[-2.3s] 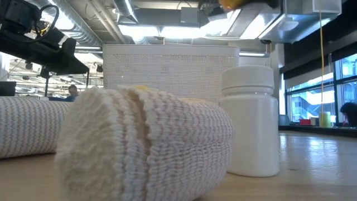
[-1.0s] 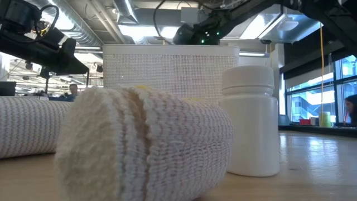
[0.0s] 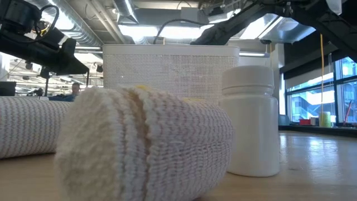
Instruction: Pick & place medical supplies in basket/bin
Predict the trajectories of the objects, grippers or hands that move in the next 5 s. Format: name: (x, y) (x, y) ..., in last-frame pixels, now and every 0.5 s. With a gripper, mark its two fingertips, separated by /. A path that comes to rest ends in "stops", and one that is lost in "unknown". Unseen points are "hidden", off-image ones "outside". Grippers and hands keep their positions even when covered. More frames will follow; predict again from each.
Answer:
white mesh basket: (171, 93) (171, 93) (171, 93) (173, 90) (195, 82) (195, 82) (191, 84) (178, 91) (181, 97) (177, 96) (172, 92)
robot's right gripper: (194, 116)/(198, 113) (198, 114)/(202, 111) (191, 69)/(198, 69) (204, 42)/(209, 50) (222, 49)/(227, 53) outside/(205, 9) (228, 30)/(228, 35) (215, 58)/(215, 58) (211, 73)/(211, 73) (210, 66)/(210, 66) (210, 59)/(210, 60)

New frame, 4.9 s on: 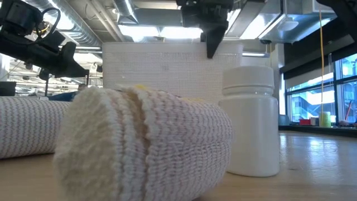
robot's right gripper: (210, 59)/(210, 59) (206, 66)/(206, 66) (205, 63)/(205, 65) (206, 3)/(207, 16) (266, 11)/(269, 27) (337, 37)/(343, 46) outside outside outside outside outside

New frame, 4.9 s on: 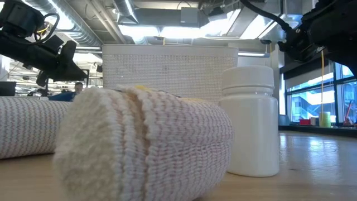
white bottle with green label: hidden hidden (233, 48) (176, 7) hidden hidden hidden hidden hidden hidden hidden
robot's right gripper: outside (335, 95)/(336, 97) outside/(201, 7) (178, 3)/(182, 8) (188, 73)/(191, 76) (188, 97)/(192, 100) (190, 97)/(196, 102) (185, 55)/(192, 63) outside/(221, 14) outside outside

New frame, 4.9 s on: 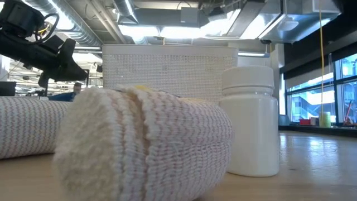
robot's left gripper: (86, 79)/(88, 77) (86, 79)/(88, 77) (86, 79)/(88, 77) (86, 79)/(88, 77) (86, 79)/(88, 77) (86, 79)/(88, 77) (85, 80)/(88, 77) (85, 80)/(88, 77) (85, 79)/(88, 77) (91, 66)/(93, 64) (93, 16)/(90, 11)
robot's right gripper: outside outside outside (318, 87)/(306, 96) outside/(180, 4) (179, 36)/(182, 40) (191, 85)/(193, 88) (199, 101)/(200, 103) (198, 100)/(200, 103) (186, 40)/(190, 51) outside

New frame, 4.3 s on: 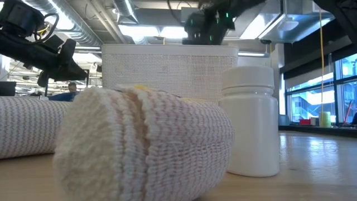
small grey-white item: hidden hidden hidden hidden hidden hidden hidden hidden (94, 15) (131, 24) hidden
robot's left gripper: (86, 78)/(88, 76) (96, 38)/(97, 35) outside outside (96, 34)/(86, 26) outside outside outside (38, 40)/(34, 37) (154, 2)/(155, 1) (151, 71)/(151, 71)
robot's right gripper: (190, 76)/(193, 83) outside/(204, 7) outside/(235, 16) (240, 26)/(236, 39) (242, 35)/(237, 44) (245, 41)/(240, 49) (244, 40)/(240, 49) (243, 38)/(239, 48) (241, 41)/(238, 49) (231, 48)/(232, 54) (232, 48)/(232, 54)

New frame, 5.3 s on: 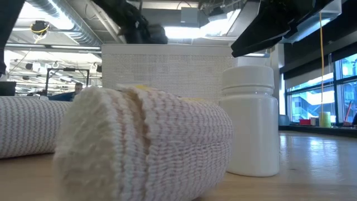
robot's left gripper: (148, 96)/(148, 96) (140, 112)/(140, 113) (137, 99)/(137, 100) (145, 67)/(145, 66) (142, 22)/(142, 20) outside outside (107, 9)/outside (96, 50)/(77, 39) (98, 50)/(78, 39) (102, 65)/(75, 52)
robot's right gripper: (232, 49)/(233, 55) (233, 50)/(233, 55) (233, 50)/(234, 56) (234, 51)/(234, 56) (237, 56)/(239, 62) (238, 56)/(239, 63) (239, 56)/(240, 64) (242, 56)/(241, 65) stops

